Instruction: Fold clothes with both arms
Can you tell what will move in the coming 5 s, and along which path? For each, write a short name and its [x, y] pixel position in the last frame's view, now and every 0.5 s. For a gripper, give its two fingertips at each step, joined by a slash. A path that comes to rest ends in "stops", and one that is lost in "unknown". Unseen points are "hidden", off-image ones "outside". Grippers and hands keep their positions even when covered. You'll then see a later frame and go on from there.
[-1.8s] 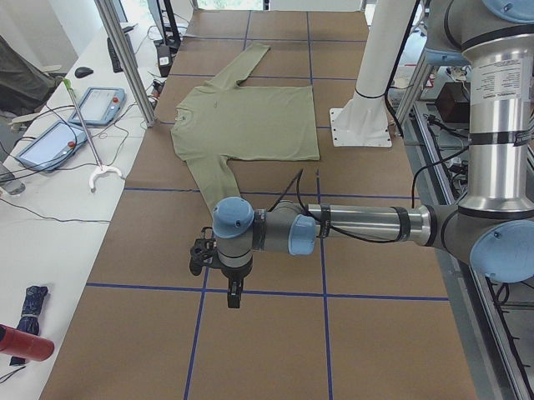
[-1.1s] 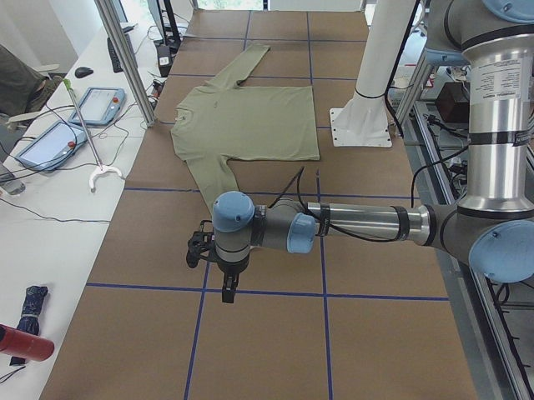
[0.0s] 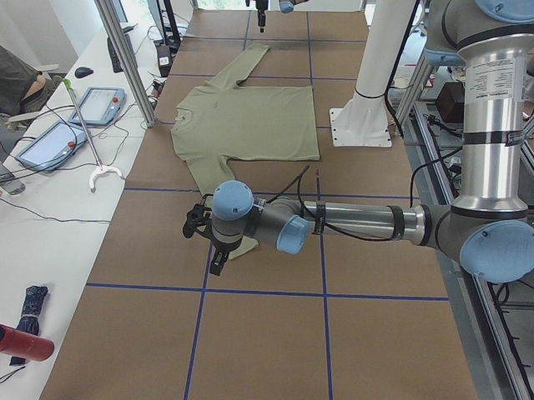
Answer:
robot's right gripper: [262, 32]/[260, 26] [258, 40]/[257, 34] [260, 45]/[258, 38] [261, 47]/[259, 40] [262, 47]/[260, 40] [263, 47]/[261, 41] [263, 48]/[262, 43] [262, 47]/[261, 44] [259, 45]/[259, 45] [250, 44]/[250, 43] [232, 49]/[232, 49]

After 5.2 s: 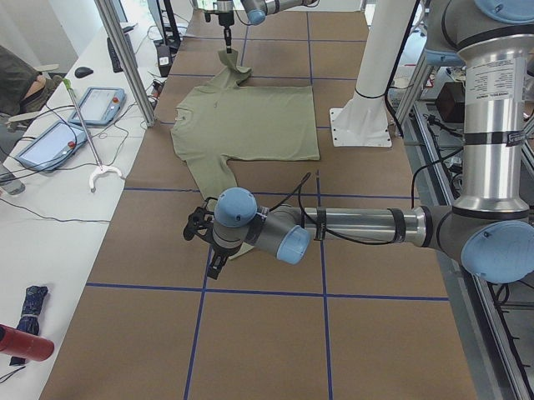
robot's left gripper: [216, 272]/[229, 245] [216, 274]/[229, 247] [216, 275]/[229, 248] [216, 275]/[229, 248] [216, 275]/[229, 248] [215, 277]/[227, 250] [215, 278]/[227, 251] [219, 265]/[226, 239] [235, 251]/[234, 227] [245, 253]/[241, 231] [246, 258]/[242, 236]
robot's right gripper: [228, 56]/[228, 56] [219, 77]/[219, 77] [227, 107]/[226, 107] [232, 116]/[232, 116] [235, 119]/[234, 119] [243, 142]/[241, 139] [242, 141]/[238, 133] [234, 110]/[234, 101] [235, 76]/[234, 67] [239, 57]/[237, 49] [240, 54]/[238, 46]

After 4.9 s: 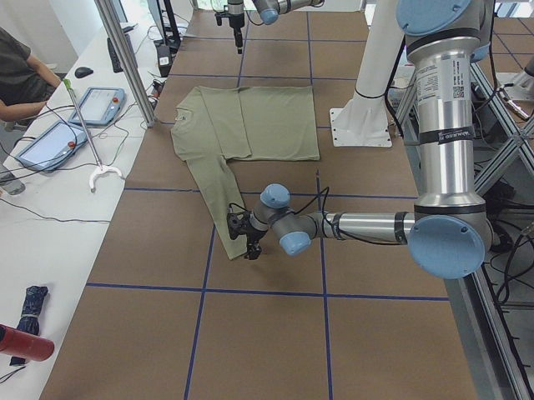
robot's left gripper: [246, 257]/[242, 236] [246, 259]/[242, 238] [246, 258]/[242, 240] [245, 256]/[243, 242] [244, 254]/[243, 245] [244, 253]/[243, 245] [246, 256]/[243, 241] [246, 256]/[243, 241] [245, 254]/[243, 245] [244, 248]/[244, 248] [242, 227]/[241, 226]

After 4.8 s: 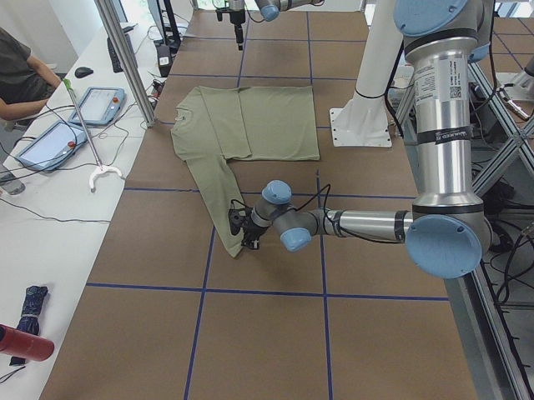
olive green long-sleeve shirt: [239, 137] [241, 133] [242, 129] [243, 126] stops
robot's left gripper: [243, 241]/[243, 241] [234, 199]/[234, 198] [220, 140]/[219, 140] [219, 85]/[219, 84] [237, 75]/[237, 75] [239, 80]/[239, 80] [251, 82]/[248, 75] [249, 95]/[245, 79] [250, 108]/[249, 92] [263, 124]/[264, 108] [269, 126]/[271, 109]
robot's right gripper: [241, 50]/[239, 43] [248, 45]/[247, 38] [256, 38]/[255, 31] [259, 36]/[258, 30] [259, 37]/[258, 30] [259, 37]/[258, 30] [259, 37]/[258, 30] [258, 37]/[257, 30] [261, 49]/[261, 43] [280, 70]/[280, 63] [298, 86]/[298, 78]

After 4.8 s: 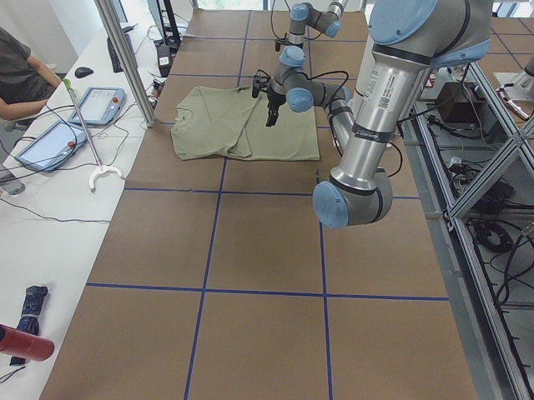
robot's left gripper: [268, 126]/[269, 109] [270, 126]/[272, 108] [270, 125]/[272, 107] [270, 124]/[272, 107] [270, 126]/[272, 108] [284, 135]/[284, 119] [311, 148]/[308, 133] [317, 161]/[314, 147] [317, 164]/[314, 152] [317, 163]/[315, 153] [316, 157]/[316, 156]
robot's right gripper: [291, 80]/[291, 72] [303, 90]/[302, 81] [306, 92]/[305, 83] [307, 92]/[306, 87] [307, 90]/[307, 89] [307, 89]/[307, 89] [305, 84]/[305, 84] [303, 82]/[303, 82] stops

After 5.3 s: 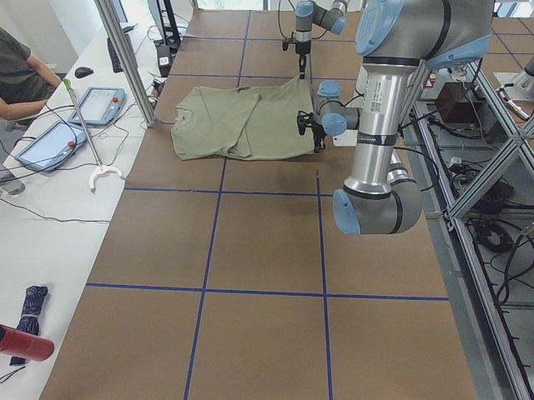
olive green long-sleeve shirt: [246, 122] [257, 120] [268, 119] [273, 118] [259, 121] [250, 123] [247, 123] [243, 123] stops
robot's left gripper: [316, 153]/[316, 152] [323, 143]/[322, 143] [344, 136]/[344, 135] [343, 130]/[343, 129] [304, 127]/[304, 126] [268, 128]/[268, 127] [238, 138]/[238, 138] [223, 147]/[223, 147] [213, 155]/[213, 155] [210, 152]/[210, 152] [210, 150]/[210, 149]
robot's right gripper: [302, 79]/[302, 79] [311, 72]/[311, 71] [327, 63]/[327, 63] [320, 64]/[320, 64] [284, 67]/[284, 67] [253, 66]/[253, 66] [232, 70]/[232, 70] [224, 75]/[224, 75] [221, 78]/[221, 78] stops

